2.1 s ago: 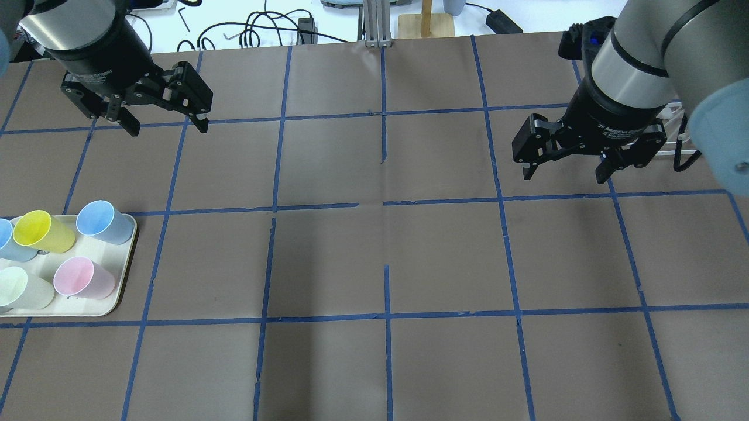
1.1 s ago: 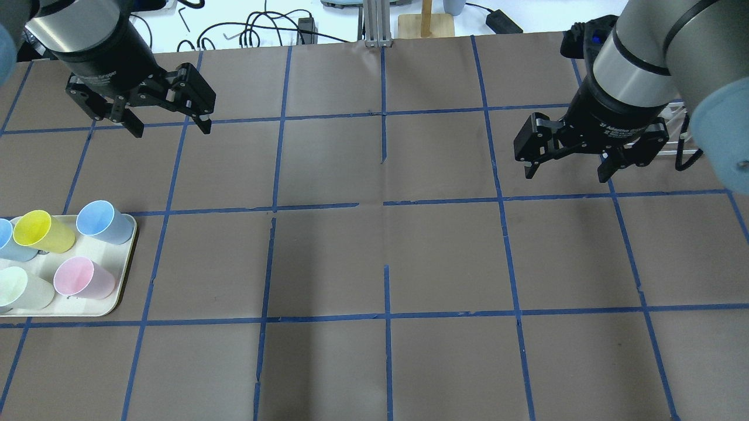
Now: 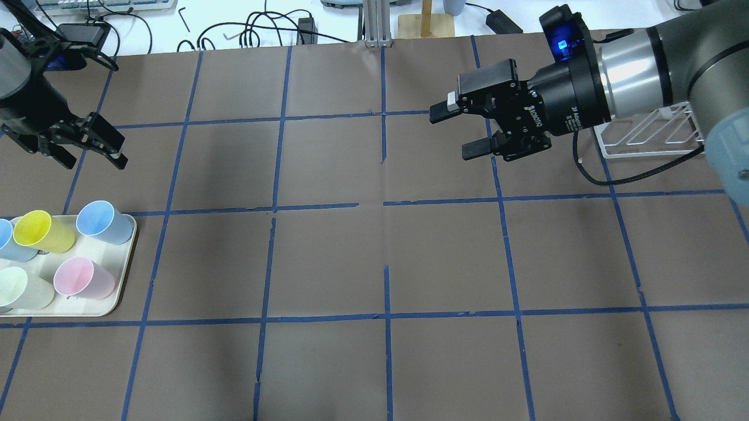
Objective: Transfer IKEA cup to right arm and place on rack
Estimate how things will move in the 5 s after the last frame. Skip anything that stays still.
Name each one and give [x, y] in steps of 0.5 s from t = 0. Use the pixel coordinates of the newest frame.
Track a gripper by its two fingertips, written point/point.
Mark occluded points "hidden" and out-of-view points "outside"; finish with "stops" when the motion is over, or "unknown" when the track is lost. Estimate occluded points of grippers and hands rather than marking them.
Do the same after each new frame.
pink plastic cup: [84, 278] [84, 278] [84, 278] [84, 278] [84, 278] [84, 278] [84, 278] [85, 278] [88, 278] [91, 268] [117, 260]
robot's left gripper: [72, 166]/[119, 167] [54, 193]/[96, 195] [46, 242]/[87, 246] [46, 259]/[86, 264] [44, 264]/[82, 269] [45, 268]/[83, 273] [47, 268]/[84, 272] [56, 270]/[84, 274] [77, 277]/[79, 277] [75, 267]/[76, 267] [100, 260]/[101, 260]
robot's right gripper: [426, 110]/[451, 148] [419, 65]/[419, 119] [409, 90]/[413, 137] [394, 98]/[400, 147] [395, 78]/[395, 135] [396, 77]/[395, 134] [396, 80]/[395, 137] [396, 80]/[395, 136] [396, 79]/[395, 135] [398, 77]/[397, 133] [401, 74]/[399, 131]

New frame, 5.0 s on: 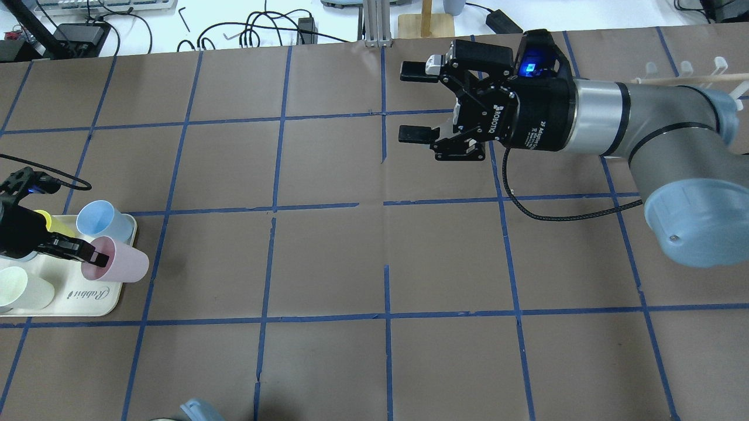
pink plastic cup: [115, 261] [158, 247] [215, 203] [271, 168] [332, 127] [362, 116] stops
robot's left gripper: [97, 260]/[98, 260] [147, 254]/[148, 253] [210, 206]/[211, 206] [285, 177]/[286, 176] [333, 147]/[334, 145] [358, 136]/[358, 134] [361, 144]/[361, 143] [362, 143]/[363, 141] [362, 143]/[363, 142] [362, 144]/[363, 142] [362, 150]/[363, 136]
robot's right gripper: [401, 74]/[399, 131] [402, 72]/[400, 130] [403, 74]/[401, 131] [404, 75]/[401, 133] [405, 71]/[401, 130] [405, 64]/[398, 128] [400, 72]/[394, 138] [392, 81]/[386, 151] [388, 82]/[383, 153] [381, 91]/[378, 145] [381, 90]/[378, 145]

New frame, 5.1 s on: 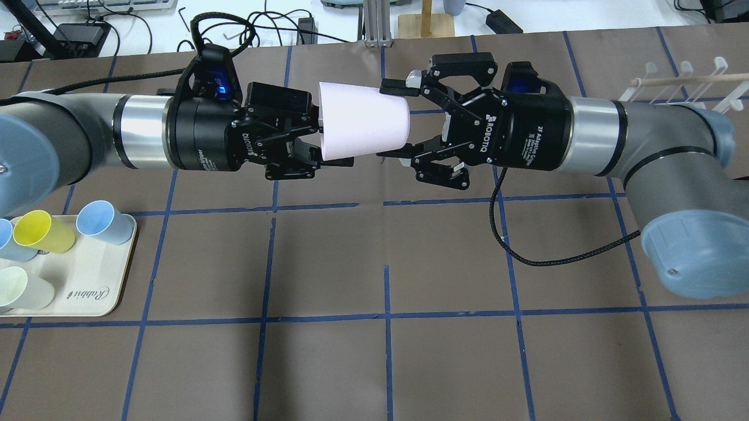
pink plastic cup: [364, 120] [364, 119] [376, 108] [407, 107] [438, 157] [496, 178] [582, 159] [643, 132] [664, 118] [667, 111] [670, 104]
robot's left gripper: [359, 153]/[362, 131] [339, 149]/[340, 112] [297, 144]/[296, 97] [231, 164]/[248, 136] [193, 176]/[237, 176] [185, 144]/[241, 154] [173, 130]/[232, 138] [175, 112]/[234, 119] [166, 125]/[226, 134] [157, 128]/[218, 133] [157, 129]/[217, 133]
robot's right gripper: [381, 90]/[378, 145] [383, 87]/[379, 141] [393, 79]/[387, 133] [421, 79]/[418, 130] [450, 134]/[470, 166] [505, 161]/[536, 177] [572, 155]/[611, 154] [630, 120]/[668, 111] [651, 105]/[687, 94] [655, 99]/[690, 88] [660, 94]/[694, 82]

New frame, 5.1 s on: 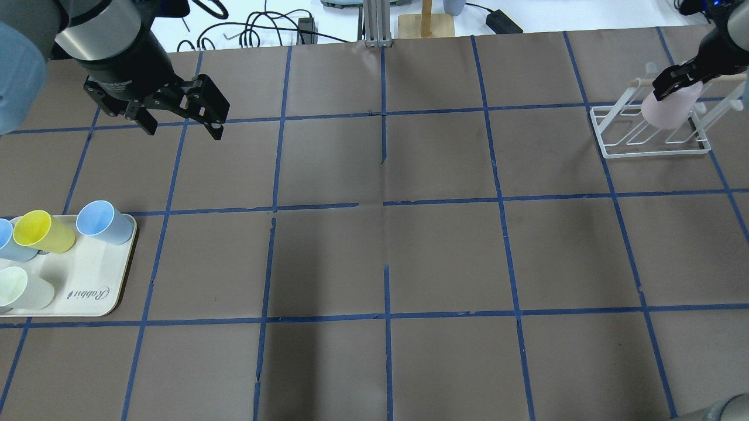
pink plastic cup: [671, 103] [666, 105] [666, 109] [661, 118] [658, 123] [656, 126] [654, 127] [653, 127] hidden hidden hidden
robot's left gripper: [157, 129]/[217, 134] [158, 130]/[218, 135] [157, 130]/[217, 134] [156, 129]/[217, 133] [154, 126]/[214, 130] [144, 124]/[204, 123] stops
robot's right gripper: [659, 94]/[693, 82] [652, 95]/[684, 85] [655, 102]/[687, 92] [650, 109]/[681, 100] [645, 115]/[676, 107] [643, 115]/[686, 103] [657, 114]/[706, 103] [642, 132]/[702, 131] [573, 156]/[638, 156] [537, 171]/[603, 171] [533, 174]/[599, 173]

